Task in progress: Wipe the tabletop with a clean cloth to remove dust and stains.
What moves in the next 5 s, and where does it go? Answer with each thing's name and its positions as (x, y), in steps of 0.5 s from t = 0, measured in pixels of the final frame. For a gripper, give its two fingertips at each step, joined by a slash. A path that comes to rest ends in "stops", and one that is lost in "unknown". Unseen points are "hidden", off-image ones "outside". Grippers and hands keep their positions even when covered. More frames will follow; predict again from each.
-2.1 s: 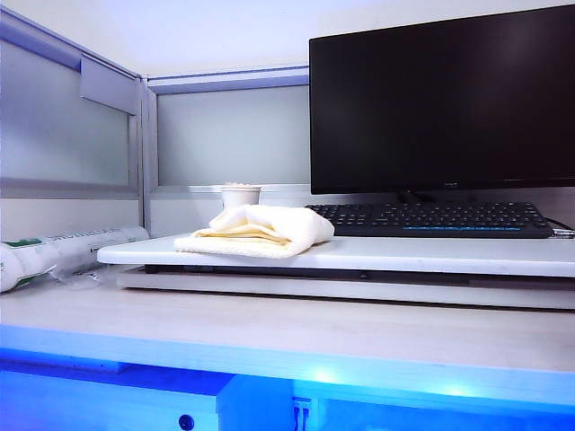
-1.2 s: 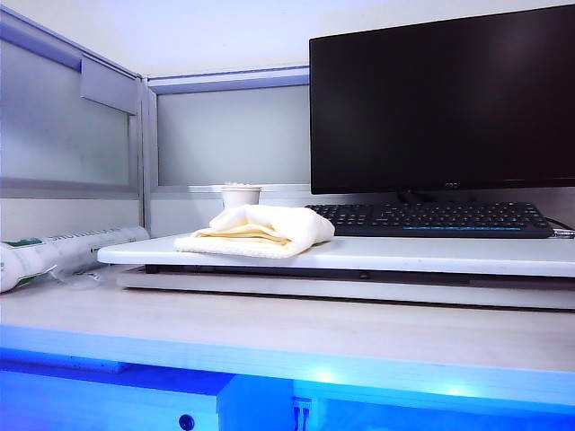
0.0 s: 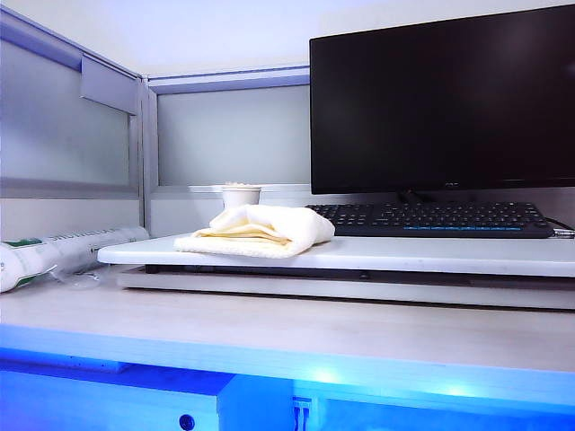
folded pale yellow cloth: (255, 231) (255, 231) (255, 231) (253, 230) (256, 229) (268, 229) (278, 229) (292, 230) (379, 230) (503, 234) (523, 236)
robot's right gripper: outside/(565, 62) (360, 42)/(405, 107) (296, 144)/(338, 185) (268, 202)/(313, 238) (269, 214)/(311, 244) (276, 214)/(322, 243) (320, 235)/(323, 237) (338, 244)/(342, 245) (429, 242)/(434, 243) outside outside

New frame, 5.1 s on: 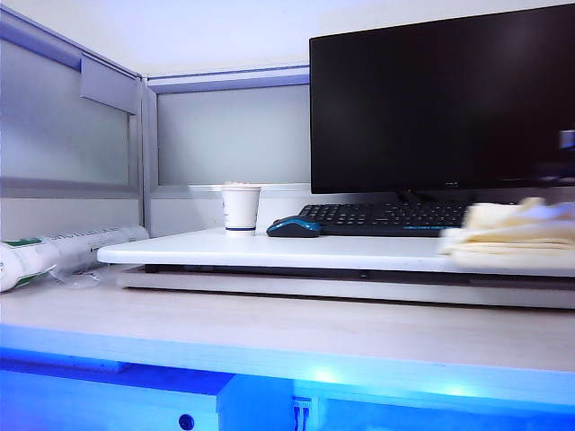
folded pale yellow cloth: (528, 236) (369, 231) (277, 231) (271, 232) (361, 234) (501, 237) (508, 238) (345, 234) (279, 235) (273, 236) (275, 238)
robot's right gripper: outside (407, 243)/(411, 243) (298, 242)/(301, 243) (309, 244)/(313, 246) (402, 247)/(406, 249) outside outside (384, 244)/(388, 245) (316, 245)/(320, 246) (279, 227)/(330, 247) (303, 155)/(352, 176)

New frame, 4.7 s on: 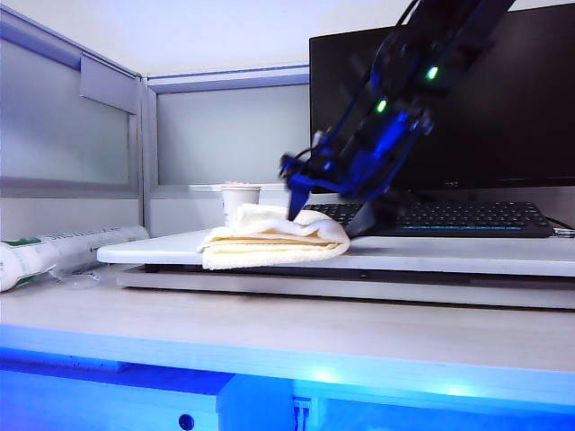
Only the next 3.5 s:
robot's right gripper: (286, 220)/(338, 240) (315, 126)/(365, 145) (369, 47)/(417, 58) (508, 45)/(564, 53) outside outside outside outside

